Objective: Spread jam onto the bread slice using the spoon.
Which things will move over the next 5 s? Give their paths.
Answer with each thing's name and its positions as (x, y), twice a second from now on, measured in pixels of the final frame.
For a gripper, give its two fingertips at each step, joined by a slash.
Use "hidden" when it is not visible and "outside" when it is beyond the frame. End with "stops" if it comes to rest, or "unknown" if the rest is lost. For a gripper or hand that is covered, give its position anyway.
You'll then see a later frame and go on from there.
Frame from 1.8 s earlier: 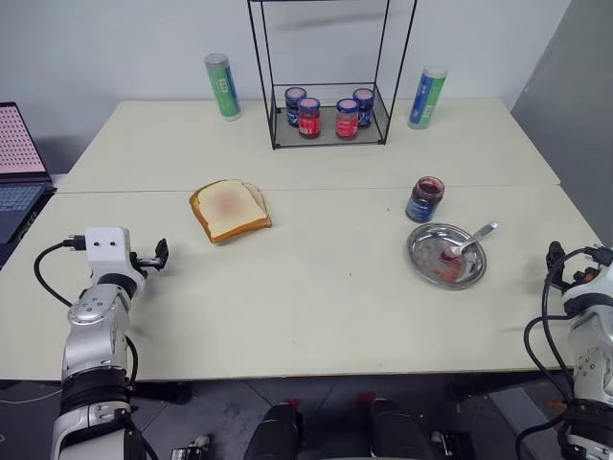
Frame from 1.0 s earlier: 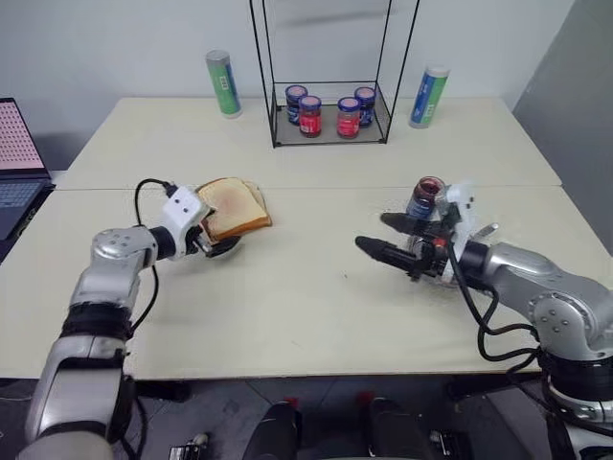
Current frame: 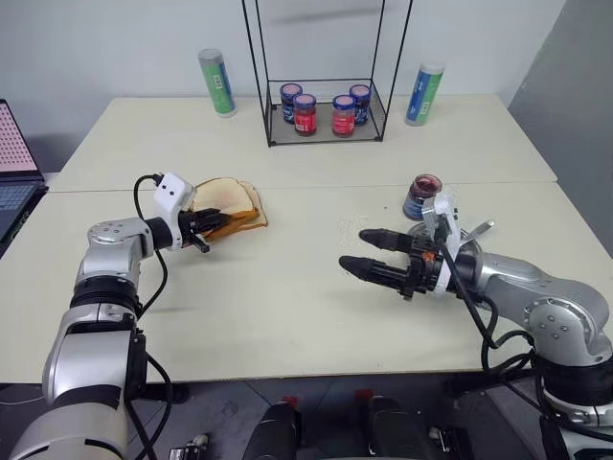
white bread slice: (221, 199) (284, 233) (334, 261) stops
metal spoon: (465, 241) (465, 241) (466, 241) (464, 241) (462, 241) (461, 241) (460, 241) (453, 213) (447, 185) (439, 165) (440, 169)
left gripper: (221, 211)/(232, 218) (280, 244)/(286, 251) (329, 271)/(329, 278) (337, 251)/(342, 273) (344, 231)/(355, 268) (350, 225)/(362, 268) (353, 226)/(365, 270) (347, 219)/(364, 259) (341, 211)/(363, 248) (336, 205)/(362, 240) (336, 204)/(362, 239)
right gripper: (339, 261)/(359, 234) (359, 260)/(383, 237) (385, 254)/(414, 237) (419, 238)/(437, 227) (454, 223)/(461, 217) (466, 218)/(468, 214) (464, 221)/(466, 218) (456, 194)/(459, 189) (449, 166)/(452, 161) (438, 147)/(442, 141) (442, 151)/(446, 145)

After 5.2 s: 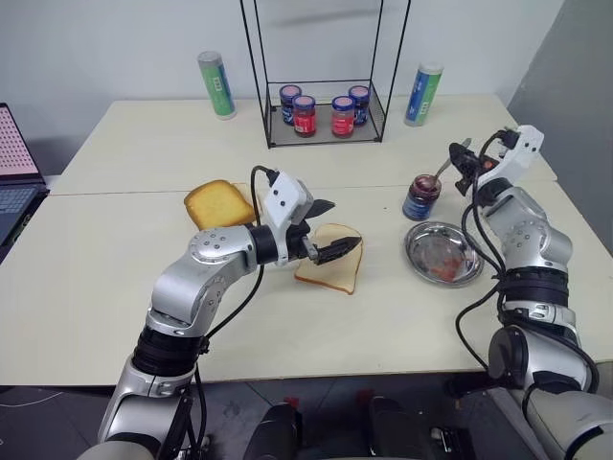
metal spoon: (443, 168) (454, 167) (451, 158) (451, 165) (441, 170) (447, 172) (450, 169) (452, 166) (458, 149) (391, 140) (334, 206)
left gripper: (335, 204)/(362, 239) (335, 204)/(362, 239) (333, 202)/(360, 237) (332, 205)/(359, 239) (332, 206)/(358, 241) (330, 205)/(357, 239) (330, 205)/(356, 239) (330, 205)/(356, 240) (324, 207)/(349, 242) (279, 243)/(302, 280) (251, 268)/(283, 299)
right gripper: (450, 149)/(454, 144) (467, 153)/(472, 147) (463, 145)/(467, 138) (461, 147)/(465, 141) (443, 153)/(447, 148) (456, 159)/(461, 153) (461, 155)/(465, 149) (467, 151)/(472, 145) (475, 137)/(480, 131) (408, 115)/(413, 108) (333, 182)/(336, 177)

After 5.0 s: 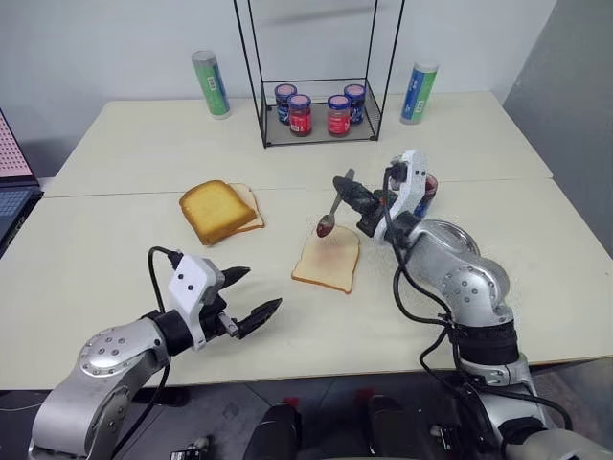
metal spoon: (334, 206) (336, 219) (331, 223) (330, 221) (331, 216) (331, 220) (345, 229) (344, 236) (342, 236) (349, 232) (359, 230)
left gripper: (251, 268)/(283, 299) (252, 264)/(284, 294) (254, 260)/(286, 290) (255, 259)/(287, 289) (258, 259)/(289, 289) (258, 259)/(290, 289) (258, 259)/(290, 290) (258, 259)/(290, 290) (260, 259)/(291, 290) stops
right gripper: (333, 182)/(336, 177) (330, 198)/(334, 194) (325, 202)/(329, 197) (322, 199)/(326, 194) (321, 195)/(325, 191) (323, 201)/(326, 196) (349, 210)/(352, 205) (351, 218)/(355, 213) (347, 218)/(351, 213) (353, 214)/(357, 210) (362, 210)/(366, 206)

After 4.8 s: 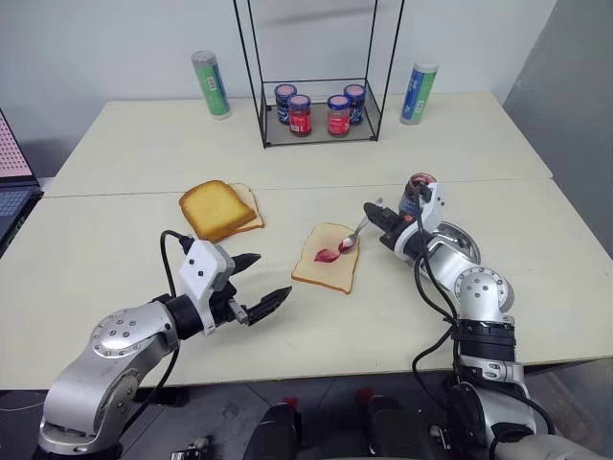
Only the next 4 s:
metal spoon: (359, 227) (358, 234) (358, 240) (367, 213) (434, 208) (470, 232) (466, 244) stops
left gripper: (262, 255)/(292, 287) (263, 255)/(294, 286) (265, 254)/(295, 286) (277, 241)/(305, 278) (336, 239)/(351, 283) (379, 247)/(388, 292) (378, 246)/(388, 291) (362, 242)/(373, 285) (340, 238)/(351, 278)
right gripper: (363, 208)/(367, 203) (361, 214)/(365, 209) (360, 220)/(364, 215) (372, 189)/(376, 184) (443, 187)/(448, 181) (482, 216)/(486, 211) (478, 230)/(491, 224) (475, 226)/(505, 225) (482, 224)/(525, 224)

